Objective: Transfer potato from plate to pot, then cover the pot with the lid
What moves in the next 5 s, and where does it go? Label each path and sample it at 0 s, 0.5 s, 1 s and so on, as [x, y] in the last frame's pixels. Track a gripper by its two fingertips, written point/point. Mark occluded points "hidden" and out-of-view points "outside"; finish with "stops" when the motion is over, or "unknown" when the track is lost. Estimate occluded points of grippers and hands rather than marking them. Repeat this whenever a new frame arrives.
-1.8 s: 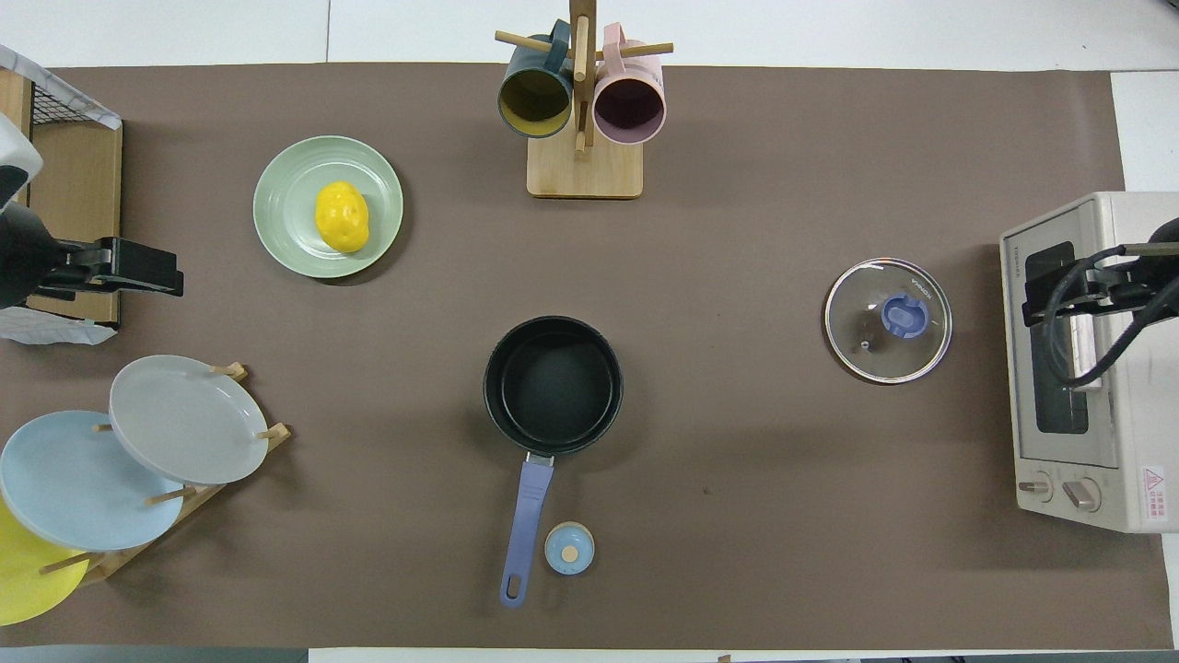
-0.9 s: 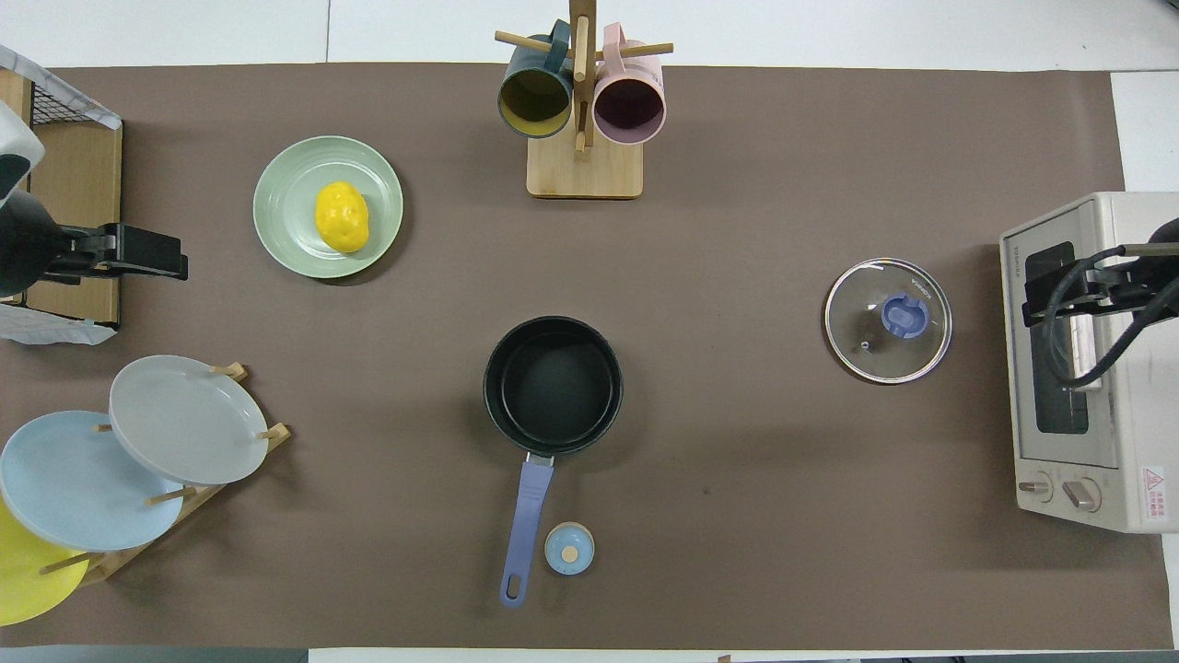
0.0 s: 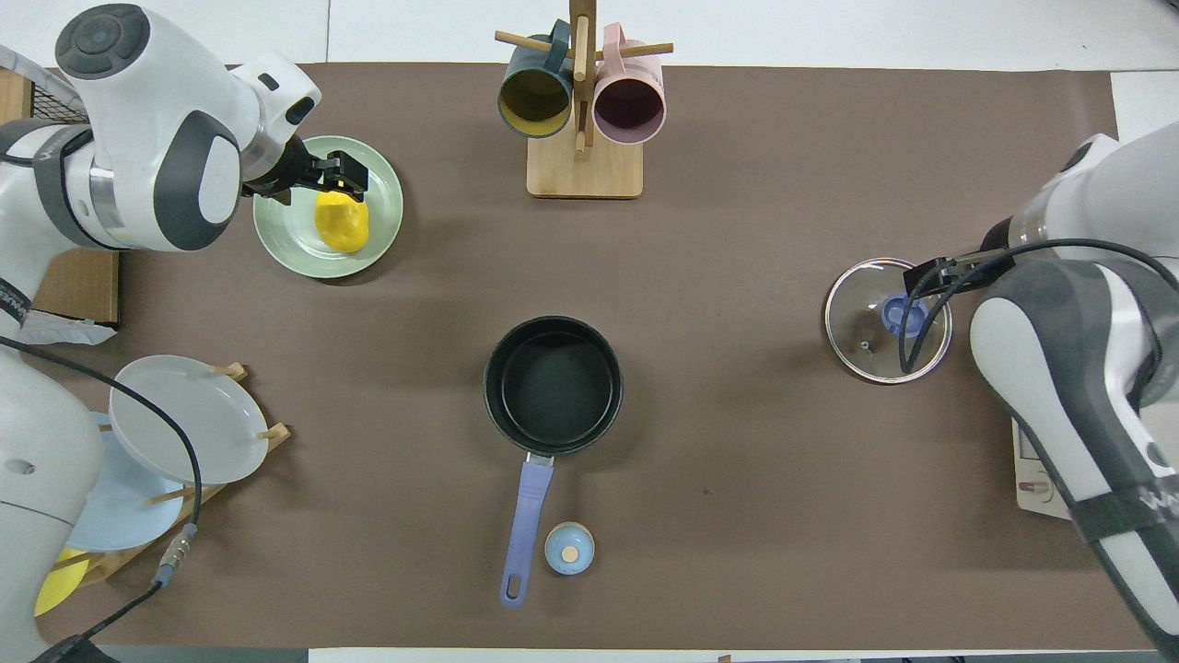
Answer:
yellow potato: [341, 217] [341, 218] [341, 221] [340, 213] [405, 270] [497, 356] [551, 408] [555, 413] [556, 413] hidden hidden
glass lid with blue knob: [888, 320] [888, 320] [888, 320] [888, 320] [888, 320] [888, 320] [888, 323] [889, 319] [905, 311] [954, 323] [970, 322]
robot's left gripper: [354, 191]/[288, 195] [362, 197]/[298, 206] [366, 203]/[308, 217] [355, 192]/[312, 202] [425, 236]/[367, 245] [565, 366]/[513, 368] [572, 388]/[525, 389] [577, 398]/[531, 397] [579, 401]/[535, 401] stops
robot's right gripper: [992, 277]/[914, 289] [942, 282]/[872, 296] [931, 298]/[864, 311] [935, 299]/[871, 313] [930, 304]/[871, 318] [925, 306]/[872, 318] [919, 308]/[875, 318] [920, 303]/[875, 315] [939, 292]/[889, 306] [991, 300]/[935, 314] [1015, 298]/[957, 313]

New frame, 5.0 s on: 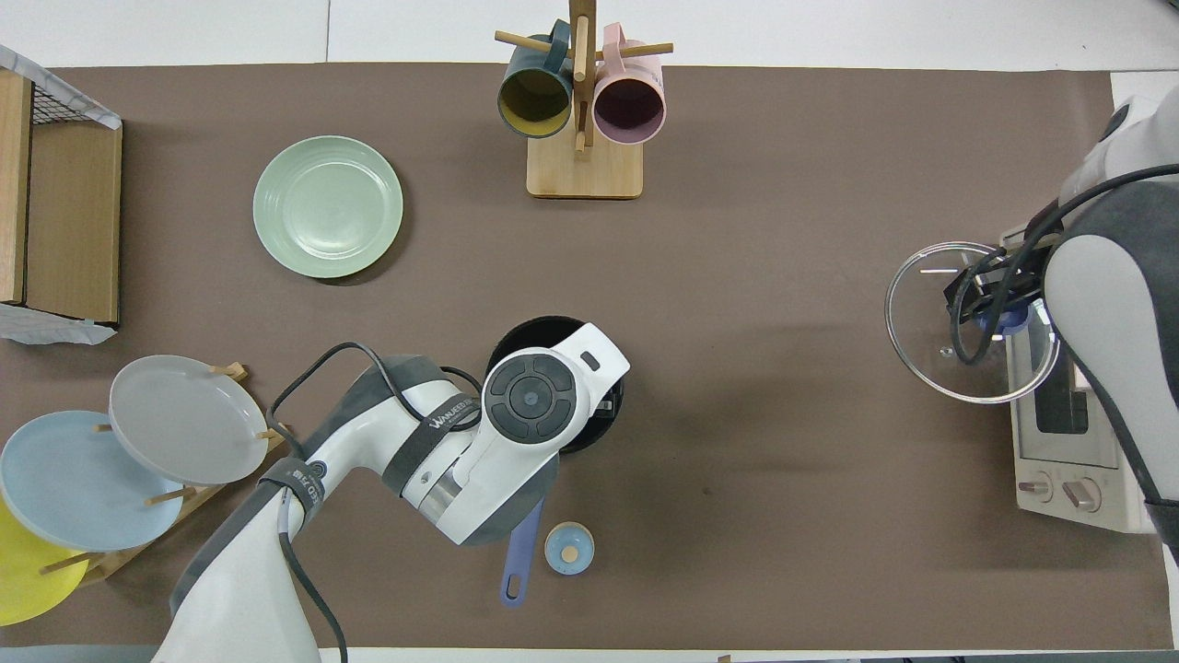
glass lid with blue knob: [971, 322] [916, 315] [792, 319] [683, 343] [597, 357] hidden hidden hidden hidden hidden hidden
robot's left gripper: [589, 401]/[528, 399] [535, 334]/[454, 336] [241, 265]/[142, 265] [154, 283]/[50, 284] [148, 291]/[38, 290] [171, 288]/[66, 287] stops
robot's right gripper: [1015, 298]/[956, 313] [969, 291]/[910, 305] [844, 299]/[785, 312] [712, 340]/[653, 354] [622, 345]/[566, 356] [568, 357]/[516, 369] [570, 362]/[520, 374] [572, 370]/[522, 381] [574, 376]/[524, 385] [576, 378]/[526, 385] [589, 384]/[525, 394]

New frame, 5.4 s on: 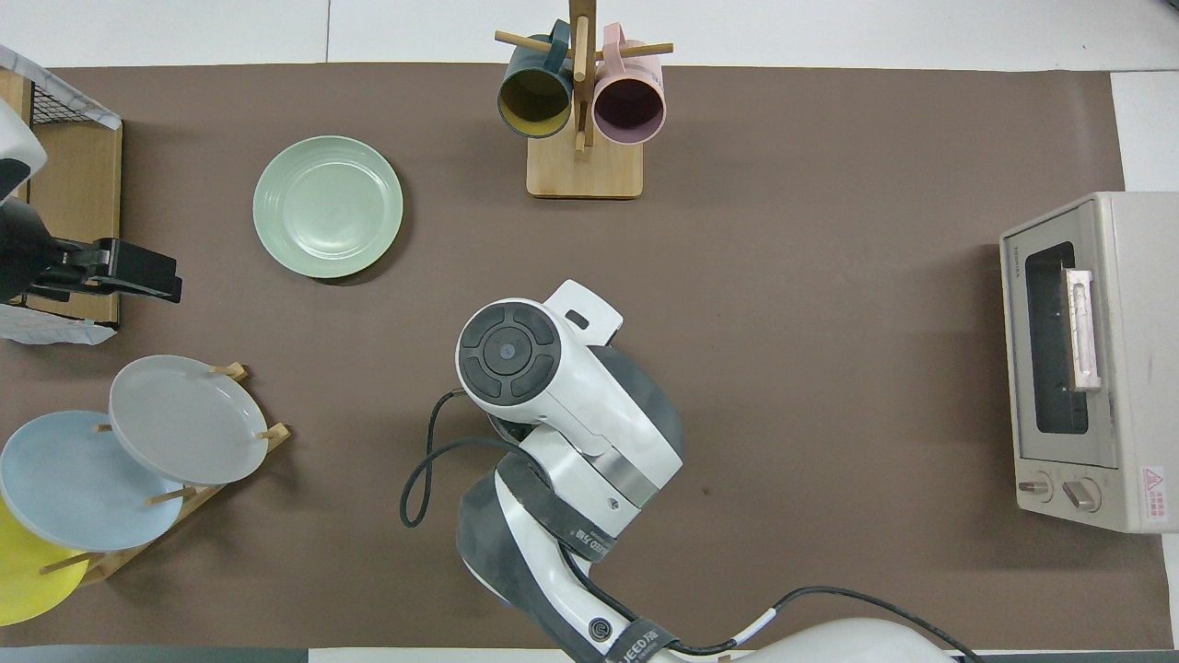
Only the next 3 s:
robot's right gripper: [594, 382]/[523, 392] [638, 322]/[554, 323] [831, 267]/[740, 261] [1061, 287]/[952, 288] [1109, 287]/[1001, 280] [1133, 289]/[1026, 280] [1133, 296]/[1026, 286]

